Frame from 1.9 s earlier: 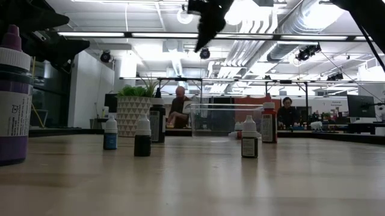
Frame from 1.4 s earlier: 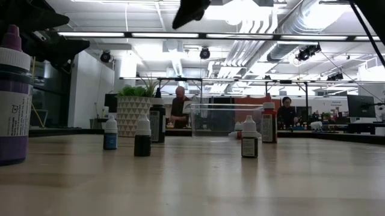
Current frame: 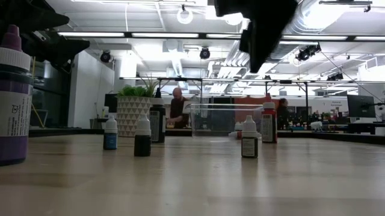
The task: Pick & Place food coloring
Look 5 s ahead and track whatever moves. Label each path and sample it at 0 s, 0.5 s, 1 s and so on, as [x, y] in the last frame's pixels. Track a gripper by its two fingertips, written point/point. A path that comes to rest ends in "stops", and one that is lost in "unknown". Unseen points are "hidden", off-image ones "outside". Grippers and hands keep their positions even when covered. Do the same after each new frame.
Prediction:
small black bottle with white label: [250, 138] [250, 138] [250, 138] [250, 138] [248, 136] [240, 127] [232, 107] [223, 44] [248, 40] [253, 73] [248, 89]
robot's right gripper: [256, 66]/[254, 72] [266, 102]/[258, 108] [251, 118]/[243, 123] [249, 128]/[241, 132] [250, 130]/[246, 132] [248, 131]/[247, 132] [227, 101]/[227, 104] [222, 35]/[221, 40] [247, 36]/[246, 38] [252, 70]/[253, 70] [248, 86]/[250, 86]

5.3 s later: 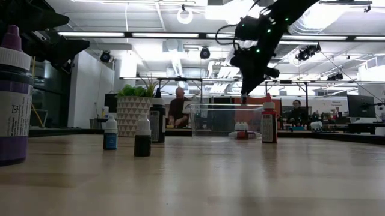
small black bottle with white label: [244, 97] [242, 113] [240, 124] [239, 126] stops
robot's right gripper: [243, 94]/[245, 94] [237, 112]/[240, 112] [238, 118]/[240, 118] [237, 120]/[240, 121] [235, 127]/[238, 128] [234, 127]/[238, 128] [233, 125]/[236, 126] [231, 124]/[234, 125] [229, 123]/[238, 125] stops

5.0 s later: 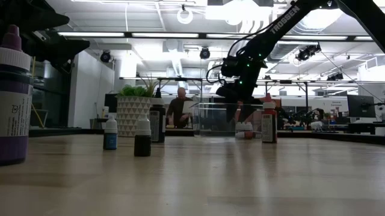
robot's right gripper: [227, 123]/[237, 125] [225, 117]/[235, 119] [222, 95]/[232, 98] [216, 50]/[223, 56] [214, 21]/[217, 28] [183, 1]/[183, 12] [197, 16]/[187, 33] [188, 74]/[174, 81] [154, 97]/[149, 100] [148, 122]/[147, 123] [142, 123]/[143, 124]

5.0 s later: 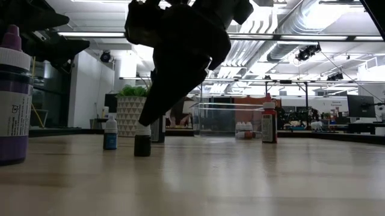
small dark green bottle: [143, 137] [143, 137] [143, 137] [143, 137] [142, 137] [140, 127] [136, 79] [131, 30] [139, 8] [170, 28] [194, 50]
robot's right gripper: [142, 123]/[143, 124] [141, 126]/[142, 127] [141, 126]/[141, 127] [141, 126]/[141, 127] [141, 126]/[141, 127] [141, 126]/[141, 126] [130, 90]/[130, 91] [126, 17]/[127, 20] outside [168, 21]/[169, 23] [198, 44]/[198, 45]

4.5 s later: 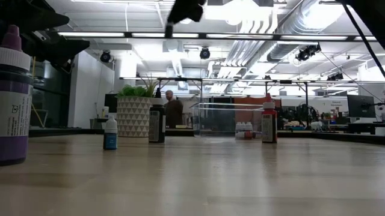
small dark green bottle: [170, 28] [194, 50] [216, 70] [233, 83] [250, 96] [254, 105] [255, 113] [255, 121] [256, 124] [257, 126] [259, 128]
robot's right gripper: [168, 21]/[169, 23] [198, 44]/[198, 45] [214, 68]/[215, 68] [230, 89]/[231, 90] [249, 95]/[250, 95] [252, 105]/[254, 105] [254, 117]/[255, 117] [253, 119]/[255, 119] [252, 119]/[254, 119] stops

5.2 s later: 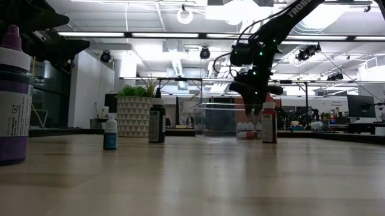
robot's right gripper: [248, 117]/[255, 116] [229, 94]/[235, 95] [207, 59]/[209, 63] [190, 31]/[188, 38] [179, 44]/[176, 55] [141, 75]/[141, 81] [109, 111]/[115, 112] [110, 120]/[117, 120] [109, 126]/[117, 126] [108, 124]/[112, 124] [112, 124]/[114, 124]

